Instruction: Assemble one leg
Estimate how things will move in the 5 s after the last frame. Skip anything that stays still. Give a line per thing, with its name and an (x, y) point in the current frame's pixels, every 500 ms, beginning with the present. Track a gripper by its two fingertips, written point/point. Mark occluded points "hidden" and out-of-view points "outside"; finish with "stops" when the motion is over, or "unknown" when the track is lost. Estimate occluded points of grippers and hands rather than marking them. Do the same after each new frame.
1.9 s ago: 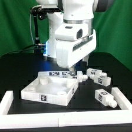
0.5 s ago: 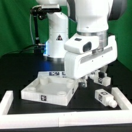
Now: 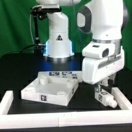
white table leg: (106, 98) (106, 98) (106, 98) (101, 93) (89, 79) (86, 78) (61, 68) (52, 67) (39, 69) (27, 74) (27, 75)
gripper: (100, 92)/(110, 86) (96, 96)/(107, 90) (97, 99)/(103, 95) (93, 96)/(98, 93) (79, 80)/(83, 77) (74, 78)/(77, 75) (52, 70)/(55, 67) (52, 69)/(54, 67) (29, 69)/(31, 66) (15, 77)/(16, 74) (19, 77)/(20, 74)

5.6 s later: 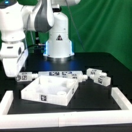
white square tabletop: (51, 90) (51, 90) (51, 90) (51, 90) (51, 90) (51, 90) (51, 90) (48, 93) (59, 97) (72, 98) (86, 99)
gripper: (18, 79)/(21, 71) (28, 75)/(36, 67) (42, 78)/(50, 71) (43, 79)/(50, 72) (55, 81)/(61, 75) (55, 86)/(61, 79) (56, 84)/(59, 81) (55, 83)/(55, 83) (66, 89)/(66, 88) (69, 89)/(69, 88) (83, 93)/(83, 92)

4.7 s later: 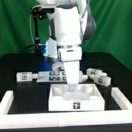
white square tabletop: (76, 98) (93, 101) (92, 100) (92, 100) (91, 101) (91, 101) (94, 101) (97, 101) (96, 101) stops
gripper: (72, 90)/(72, 89) (85, 93)/(85, 92) (84, 92)/(84, 91) (85, 93)/(84, 91) (86, 95)/(83, 89) (86, 95)/(83, 89) (90, 93)/(90, 92) (92, 93)/(92, 92) (92, 93)/(91, 91) (93, 96)/(90, 89) (86, 82)/(84, 76)

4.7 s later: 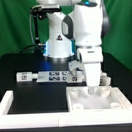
gripper: (91, 94)/(88, 87) (84, 80)/(83, 74) (83, 78)/(84, 74) (79, 75)/(89, 71) (71, 73)/(87, 70) (75, 69)/(93, 68) (74, 69)/(88, 72) (78, 70)/(89, 73) (71, 71)/(78, 74) (70, 70)/(76, 73) (67, 69)/(69, 74)

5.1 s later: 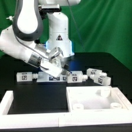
white table leg: (77, 78) (77, 78) (77, 78) (76, 76) (75, 67) (73, 61) (71, 57) (70, 57) (71, 58) (73, 59) (73, 59)
gripper: (67, 69)/(69, 74) (71, 71)/(73, 77) (70, 74)/(72, 81) (71, 76)/(72, 79) (69, 69)/(70, 71) (68, 58)/(69, 59) (64, 54)/(68, 54) (64, 56)/(68, 56) (66, 54)/(72, 54) (68, 55)/(74, 54) (68, 55)/(74, 54)

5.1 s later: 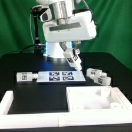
white table leg: (73, 59) (83, 57) (91, 57) (98, 60) (104, 63) (101, 69) (106, 74) (115, 82) (116, 85) (117, 89) (118, 93)
gripper: (68, 55)/(74, 54) (69, 52)/(77, 52) (88, 50)/(97, 50) (93, 55)/(103, 55) (100, 57)/(110, 57) (97, 65)/(106, 64) (101, 66)/(110, 65) (108, 76)/(118, 75) (111, 81)/(120, 80) (113, 83)/(122, 82) (113, 85)/(123, 84)

